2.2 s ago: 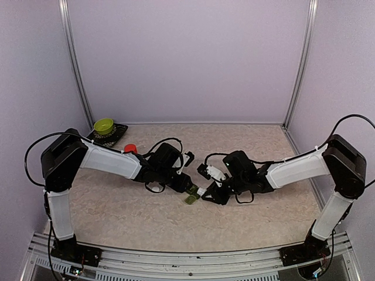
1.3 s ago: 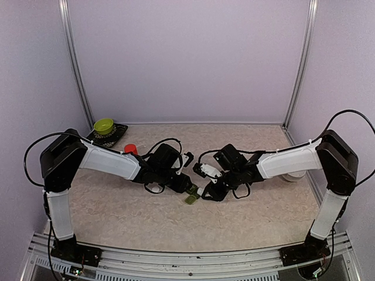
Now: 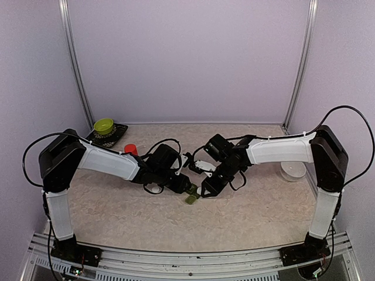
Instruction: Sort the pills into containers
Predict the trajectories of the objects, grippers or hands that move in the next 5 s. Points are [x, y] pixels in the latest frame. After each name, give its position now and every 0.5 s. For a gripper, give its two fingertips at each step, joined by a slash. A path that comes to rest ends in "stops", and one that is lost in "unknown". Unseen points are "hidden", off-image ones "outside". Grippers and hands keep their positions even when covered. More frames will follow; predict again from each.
white pill bottle: [203, 191] [203, 190] [203, 190] [203, 190] [203, 188] [203, 189] [204, 191] [206, 192] [207, 193] [208, 193] [211, 194]

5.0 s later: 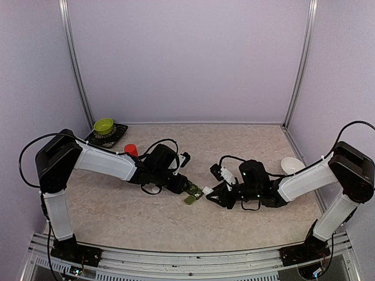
white pill bottle: [212, 194] [228, 180] [244, 165] [255, 155] [254, 159] [254, 161] stops
robot's left gripper: [180, 182]/[189, 187] [180, 176]/[192, 181] [177, 159]/[193, 165] [156, 169]/[177, 176] [146, 180]/[159, 185] [148, 186]/[159, 190] [150, 186]/[159, 190] stops
robot's right gripper: [208, 196]/[212, 191] [213, 183]/[217, 177] [243, 166]/[248, 158] [248, 159]/[253, 151] [250, 163]/[254, 155] [249, 165]/[254, 157] [249, 165]/[253, 157] stops

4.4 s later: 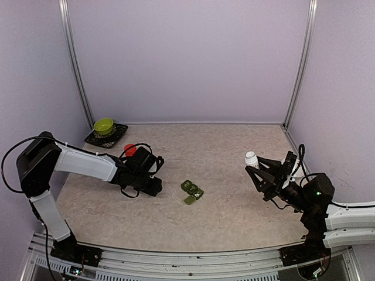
white pill bottle: [253, 162] [252, 163] [251, 163] [251, 163] [250, 164] [241, 171] [228, 179] [231, 180] [248, 174] [264, 168] [268, 169]
white bottle cap: hidden hidden hidden hidden hidden hidden [196, 172] [210, 192] [236, 232] [240, 238] [240, 238]
robot's left gripper: [153, 186]/[161, 189] [152, 186]/[160, 190] [152, 187]/[160, 190] [152, 187]/[160, 190] [153, 187]/[159, 190] [159, 179]/[165, 181] [182, 166]/[188, 169] [201, 162]/[207, 165] [190, 188]/[204, 196] [222, 211]/[235, 227] [233, 222]/[242, 239]
robot's right gripper: [248, 166]/[252, 158] [247, 167]/[252, 159] [247, 167]/[251, 159] [247, 167]/[251, 159] [246, 167]/[251, 160] [236, 176]/[240, 168] [222, 186]/[224, 178] [216, 185]/[218, 177] [239, 181]/[243, 173] [260, 171]/[265, 165] [263, 172]/[269, 167]

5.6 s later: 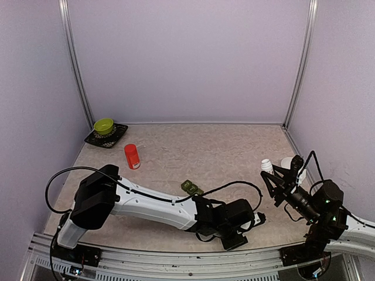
white pill bottle: [268, 169] [268, 169] [268, 169] [267, 169] [267, 169] [267, 169] [267, 169] [267, 169] [267, 170] [266, 170] [260, 173]
robot's left gripper: [237, 230]/[243, 244] [236, 231]/[241, 243] [237, 233]/[241, 243] [238, 235]/[241, 243] [238, 232]/[242, 240] [237, 230]/[243, 242] [238, 230]/[243, 241] [238, 231]/[243, 241] [239, 232]/[242, 240] [239, 232]/[242, 238] [232, 212]/[236, 218]
robot's right gripper: [263, 172]/[269, 167] [263, 172]/[269, 167] [262, 172]/[268, 167] [262, 172]/[268, 167] [262, 172]/[268, 167] [262, 172]/[268, 167] [262, 172]/[268, 167] [262, 172]/[268, 167] [262, 172]/[268, 167] [262, 173]/[267, 168] [255, 177]/[260, 172]

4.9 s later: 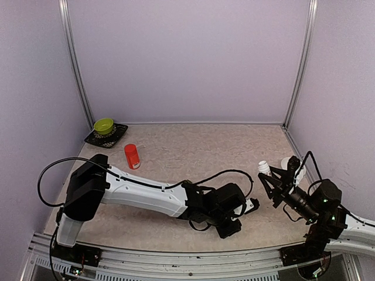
white pill bottle: [265, 171] [246, 177] [229, 172] [224, 170] [224, 170] [224, 169] [224, 169] [224, 169] [225, 170] [228, 177] [226, 191]
white bottle cap: hidden [220, 186] [208, 164] [209, 161] [211, 161] [214, 160] [216, 160] [216, 160] [219, 163] [223, 170] [221, 184]
robot's left gripper: [235, 223]/[238, 229] [218, 187]/[223, 192] [204, 164]/[210, 167] [207, 161]/[212, 164] [207, 156]/[212, 159] [210, 156]/[214, 158] [213, 159]/[218, 161] [213, 160]/[218, 162] [217, 163]/[221, 166] [221, 166]/[223, 172] [220, 181]/[220, 189]
robot's right gripper: [260, 174]/[266, 169] [242, 181]/[247, 174] [224, 176]/[228, 168] [219, 174]/[222, 166] [219, 173]/[223, 164] [218, 173]/[222, 164] [218, 173]/[222, 164] [218, 173]/[222, 165] [219, 174]/[223, 165] [224, 180]/[225, 172] [223, 195]/[222, 188]

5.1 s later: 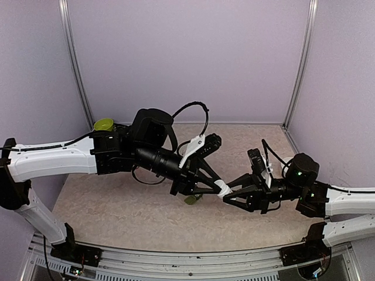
white pill bottle: [226, 193] [226, 197] [226, 195] [228, 178] [231, 165] [232, 166] [232, 167] [232, 167] [235, 175] [238, 185] [238, 178]
white bottle cap: [220, 186] [221, 190] [222, 187] [224, 171] [226, 159] [227, 160] [227, 161] [228, 161] [231, 168] [234, 176] [234, 170]
robot's left gripper: [220, 183]/[220, 191] [223, 194]/[220, 207] [219, 186]/[212, 219] [204, 161]/[215, 177] [222, 152]/[236, 155] [220, 157]/[234, 159] [222, 159]/[233, 161] [224, 160]/[230, 161] [229, 165]/[233, 169] [237, 181]/[236, 190] [237, 193]/[232, 209]
robot's right gripper: [224, 197]/[221, 190] [227, 207]/[221, 200] [228, 199]/[223, 193] [228, 176]/[227, 168] [226, 172]/[229, 165] [227, 172]/[231, 164] [227, 172]/[231, 164] [227, 172]/[231, 164] [230, 179]/[231, 171] [239, 194]/[234, 187] [241, 205]/[232, 201]

